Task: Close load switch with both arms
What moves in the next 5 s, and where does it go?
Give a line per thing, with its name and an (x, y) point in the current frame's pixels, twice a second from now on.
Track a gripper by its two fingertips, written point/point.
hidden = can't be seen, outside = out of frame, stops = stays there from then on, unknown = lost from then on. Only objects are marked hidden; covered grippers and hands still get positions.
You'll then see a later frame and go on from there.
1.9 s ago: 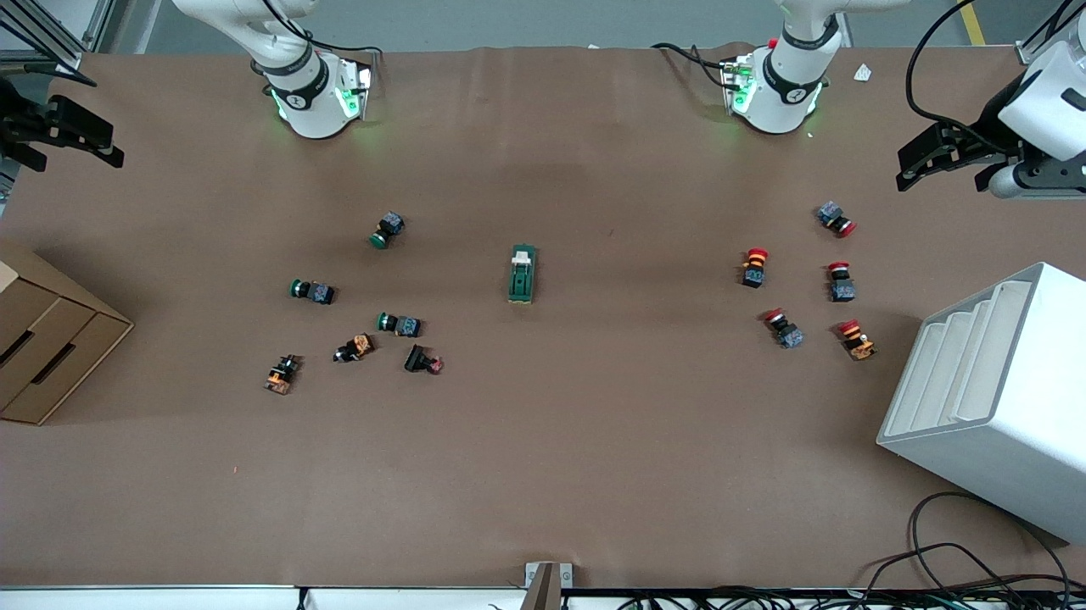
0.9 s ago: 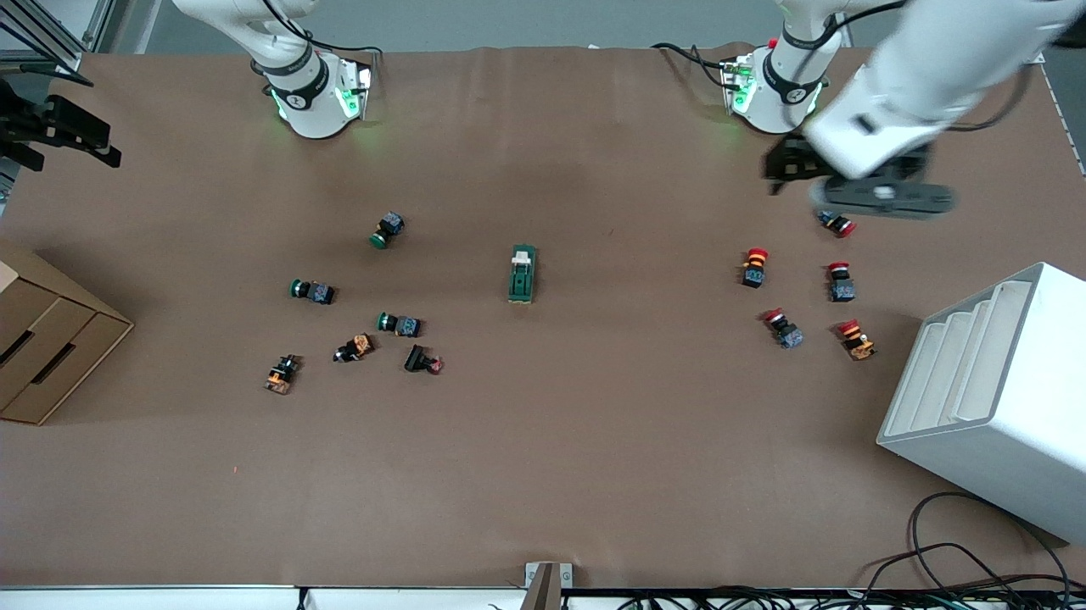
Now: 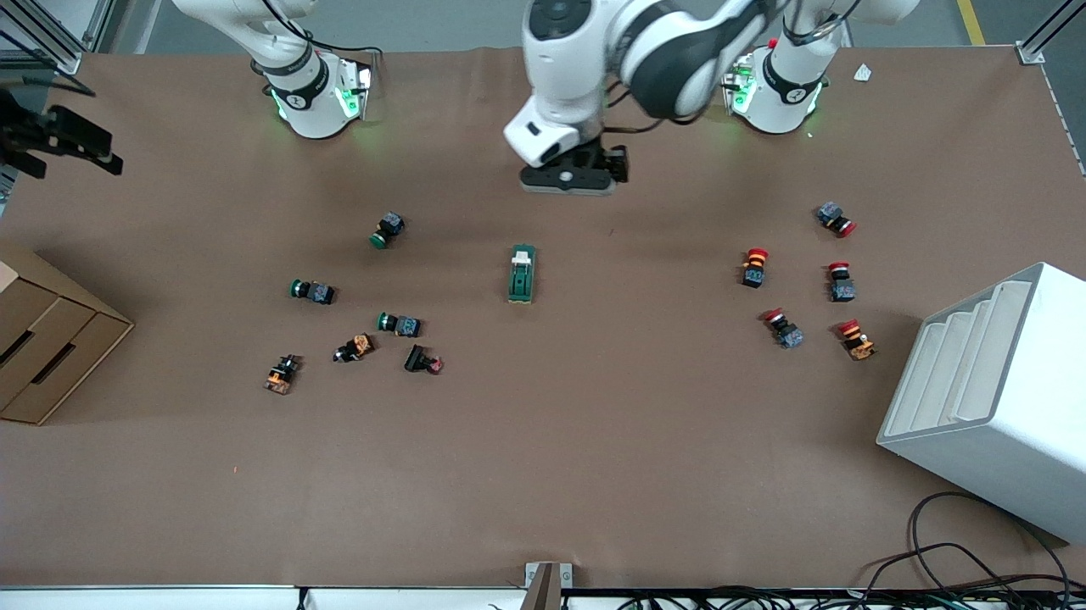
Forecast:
robot's left gripper: (553, 187)/(606, 190) (517, 208)/(561, 202) (508, 222)/(549, 213) (497, 236)/(538, 228) (500, 245)/(540, 243) (503, 254)/(543, 255) stops
robot's right gripper: (42, 171)/(117, 168) (92, 235)/(157, 233) (174, 234)/(229, 253) (306, 260)/(351, 291) (406, 273)/(443, 305) (452, 266)/(485, 294) (485, 268)/(516, 295) (502, 253)/(533, 280) (506, 245)/(536, 271) (507, 251)/(535, 278) (512, 252)/(538, 280)

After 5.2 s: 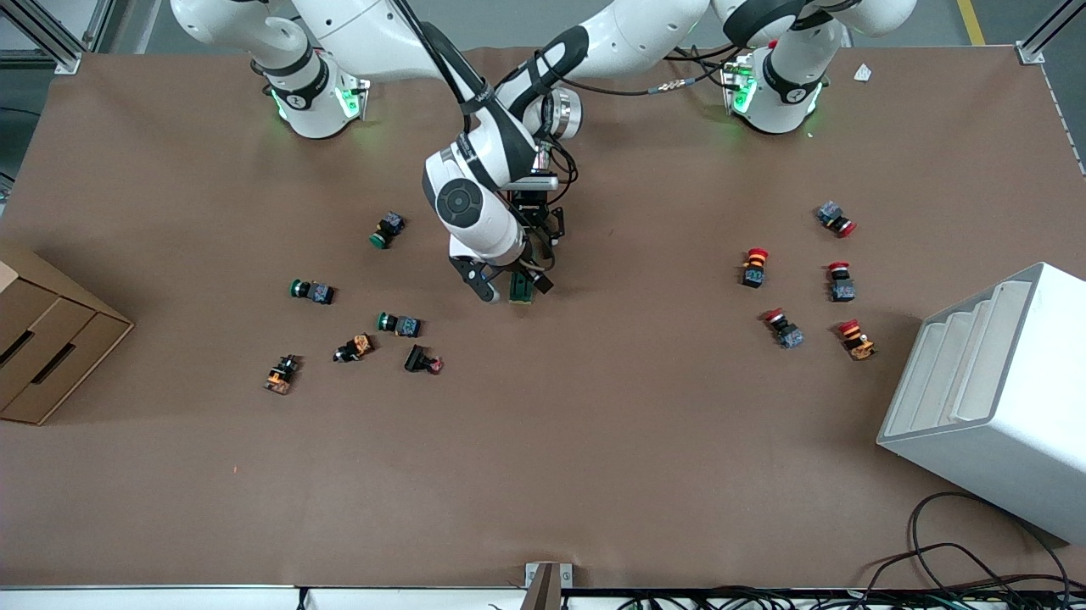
robot's right gripper: (512, 252)/(539, 280) (513, 253)/(539, 283) (521, 264)/(548, 295) (521, 270)/(546, 301) (513, 283)/(539, 314) (514, 289)/(540, 319) (513, 300)/(539, 330) (467, 322)/(500, 351) (353, 322)/(398, 341) (213, 314)/(269, 319) (134, 289)/(198, 292)

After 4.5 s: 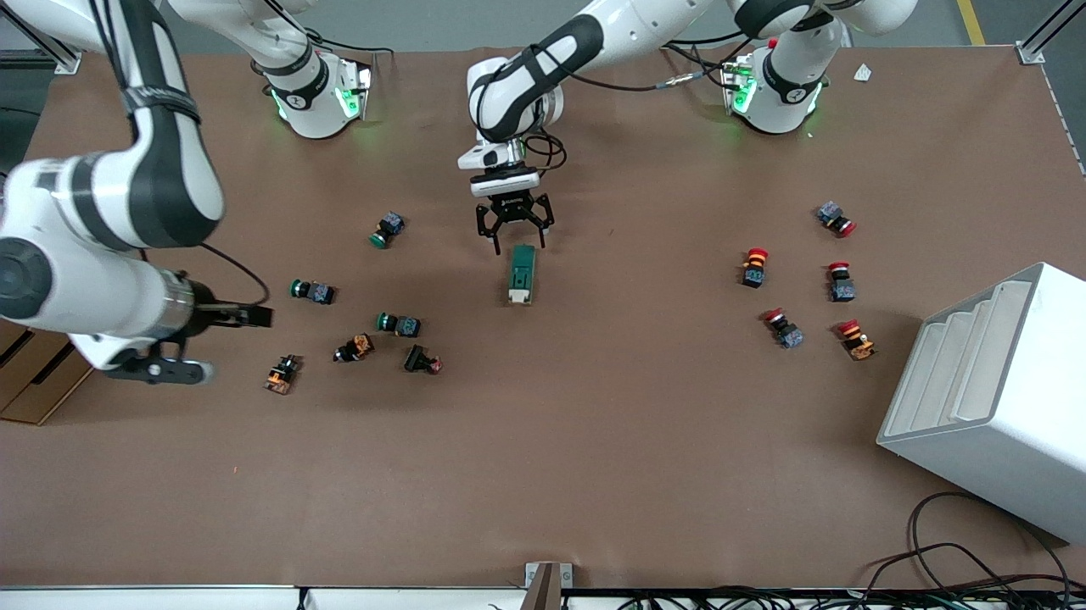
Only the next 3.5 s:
robot's left gripper: (501, 254)/(542, 248) (515, 260)/(563, 248) (620, 271)/(680, 254) (786, 285)/(855, 275) (891, 249)/(967, 244) (885, 205)/(958, 203) (888, 186)/(960, 183) (892, 184)/(964, 181)
robot's right gripper: (205, 314)/(262, 318) (131, 289)/(196, 292) (85, 289)/(151, 292) (55, 275)/(126, 279) (46, 270)/(118, 274) (43, 245)/(116, 247) (30, 200)/(104, 206) (29, 170)/(102, 176)

